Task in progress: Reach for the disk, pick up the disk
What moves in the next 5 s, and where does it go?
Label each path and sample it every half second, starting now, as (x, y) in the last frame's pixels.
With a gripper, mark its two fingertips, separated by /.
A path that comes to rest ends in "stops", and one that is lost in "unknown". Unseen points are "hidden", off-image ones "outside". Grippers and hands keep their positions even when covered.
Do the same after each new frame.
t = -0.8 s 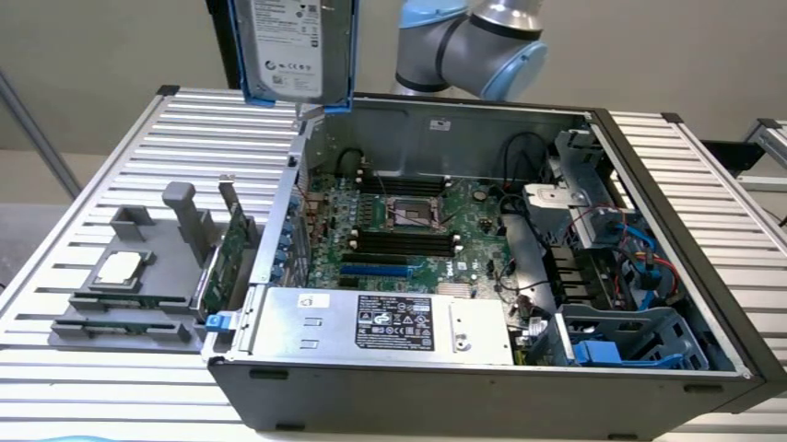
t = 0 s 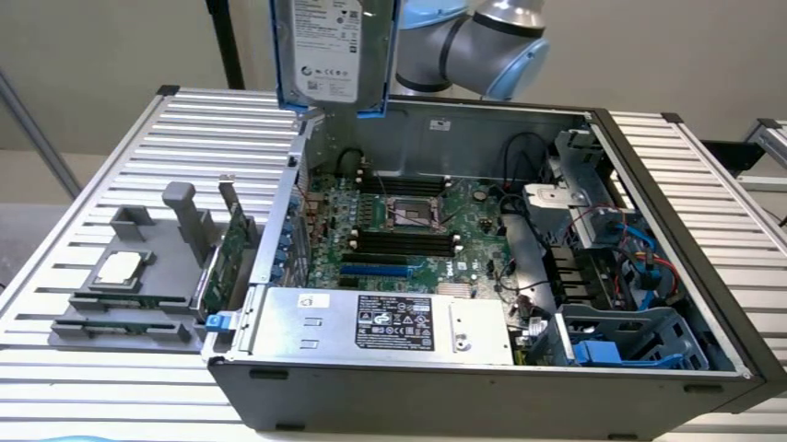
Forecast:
hard disk in blue caddy: (334, 37) (356, 42) (377, 46) (399, 51) (425, 56) (452, 60) (479, 65) (505, 69) (532, 74) (558, 79) (587, 86)
gripper: outside outside/(320, 5) outside/(343, 10) (368, 2)/(368, 16) (395, 6)/(396, 21) (422, 10)/(424, 25) (448, 16)/(452, 31) (477, 23)/(482, 38) (505, 29)/(510, 45) (532, 37)/(539, 54) (559, 44)/(567, 61)

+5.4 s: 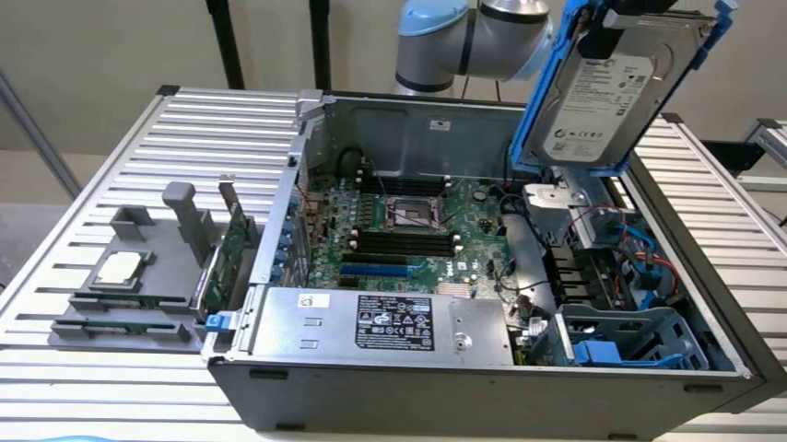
hard disk in blue caddy: (610, 92) (630, 101) (649, 110) (666, 120) (680, 130) (690, 140) (700, 150) (709, 160) (718, 170) (728, 182) (739, 195)
gripper: (584, 49)/(593, 66) (605, 57)/(615, 75) (621, 66)/(633, 85) (639, 76)/(651, 96) (652, 87)/(666, 108) (662, 97)/(676, 119) (671, 107)/(686, 130) (680, 117)/(695, 142) (689, 128)/(706, 154) (700, 140)/(718, 167) (712, 154)/(731, 184)

